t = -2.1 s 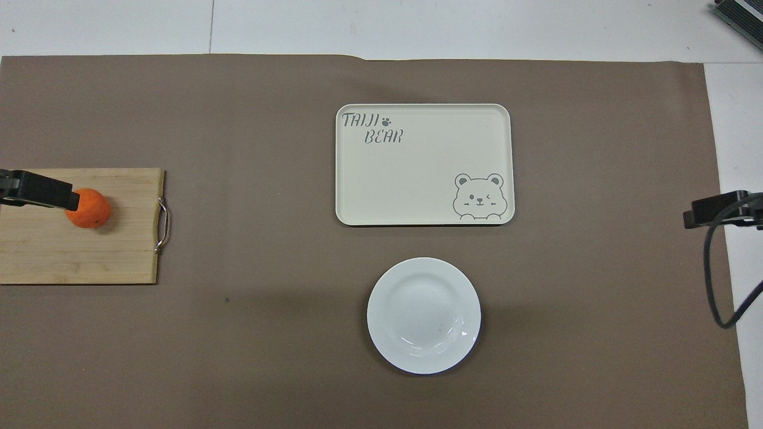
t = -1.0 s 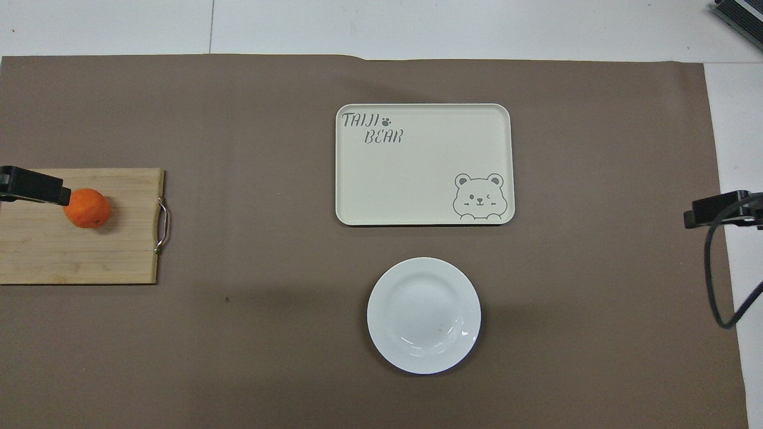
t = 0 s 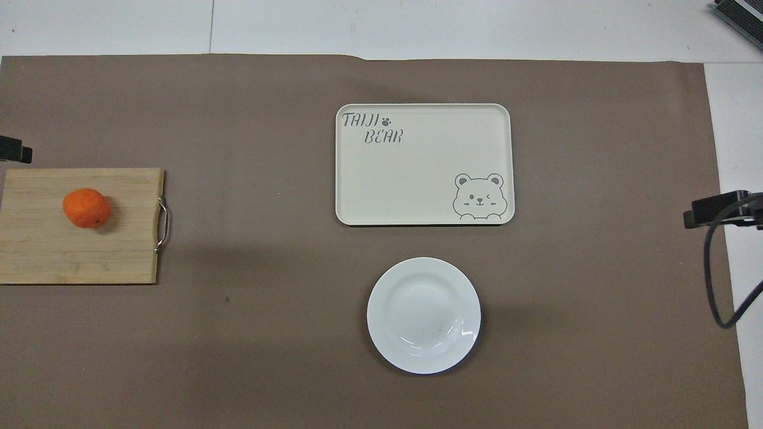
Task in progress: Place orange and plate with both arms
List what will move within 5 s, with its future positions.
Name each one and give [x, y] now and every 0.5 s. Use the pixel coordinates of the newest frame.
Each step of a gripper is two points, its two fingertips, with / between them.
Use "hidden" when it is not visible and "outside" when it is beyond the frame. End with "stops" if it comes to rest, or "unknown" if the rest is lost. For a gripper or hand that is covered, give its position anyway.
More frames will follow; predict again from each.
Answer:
orange: [87, 209] [87, 209] [87, 209] [87, 209] [86, 209] [93, 203] [118, 193] [254, 198] hidden hidden hidden
robot's left gripper: [18, 157]/outside [13, 146]/outside [34, 147]/outside [96, 191]/[51, 185] [100, 205]/[57, 196] [101, 214]/[65, 205] [121, 201]/[86, 188] [275, 209]/[243, 189] [397, 274]/[364, 252] [439, 327]/[407, 304] [440, 323]/[402, 299]

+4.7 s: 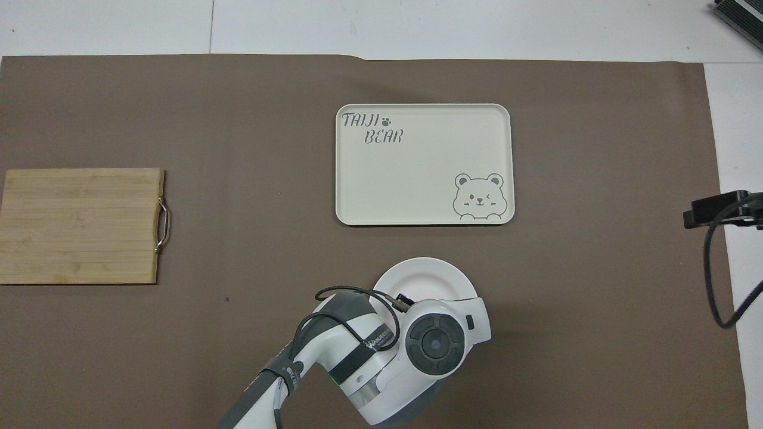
robot's left gripper: [440, 327]/[408, 306] [420, 319]/[379, 296] [276, 249]/[224, 234] [137, 212]/[74, 195] [119, 201]/[53, 184] [120, 217]/[53, 203] [119, 217]/[51, 206] [115, 215]/[45, 206] [115, 209]/[45, 200] [109, 208]/[38, 200] [107, 208]/[36, 200]
robot's right gripper: [758, 222]/[690, 220] [758, 222]/[690, 220] [758, 222]/[690, 220] [760, 222]/[692, 220] [760, 223]/[692, 221] [759, 223]/[691, 221] [759, 224]/[691, 222] [758, 224]/[690, 222] [727, 227]/[666, 224] [648, 236]/[603, 232] [560, 246]/[526, 246]

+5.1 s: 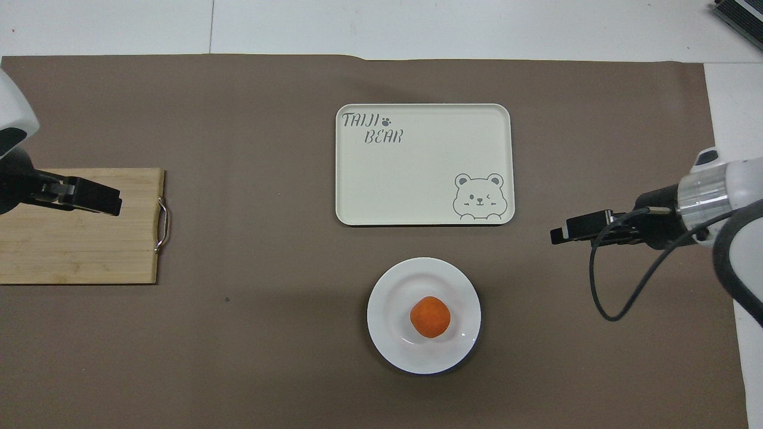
orange: [430, 317] [430, 317] [430, 317] [430, 317] [425, 315] [414, 311] [388, 296] [374, 264] [367, 199] [387, 168] [392, 167]
white round plate: [424, 316] [424, 316] [424, 316] [424, 316] [420, 315] [416, 310] [410, 286] [401, 254] [397, 193] [414, 164] [418, 163]
robot's right gripper: [540, 255]/[508, 255] [511, 283]/[483, 283] [491, 299]/[467, 299] [479, 305]/[455, 303] [467, 306]/[459, 305] [462, 304]/[461, 304] [456, 278]/[455, 278] [447, 240]/[446, 240] [448, 187]/[446, 187] [466, 160]/[465, 159] [463, 161]/[462, 160]

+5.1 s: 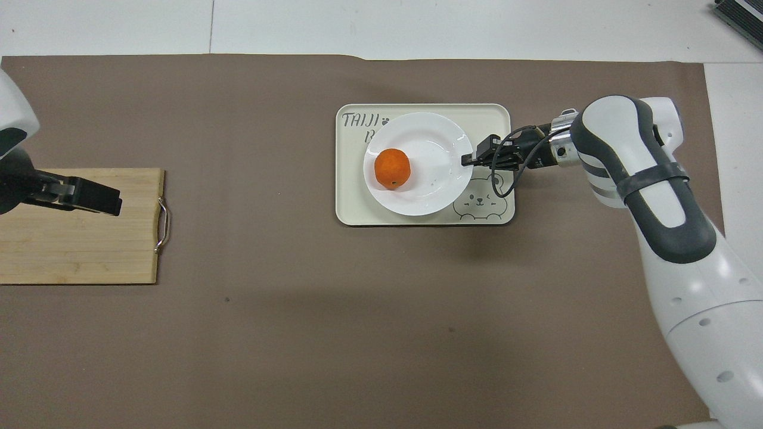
orange: [392, 168] [395, 167] [406, 177] [413, 183] stops
robot's left gripper: [107, 208]/[37, 200] [107, 208]/[37, 200] [107, 208]/[37, 200] [107, 208]/[37, 200] [107, 208]/[37, 200] [109, 208]/[38, 200] [109, 208]/[38, 200] [107, 208]/[37, 200] [97, 207]/[27, 199] stops
robot's right gripper: [463, 162]/[462, 161] [462, 159]/[461, 159] [478, 164]/[465, 159] [526, 154]/[494, 150] [583, 143]/[540, 144] [654, 158]/[604, 154] [730, 187]/[671, 179] outside/[707, 190] outside/[733, 209] stops

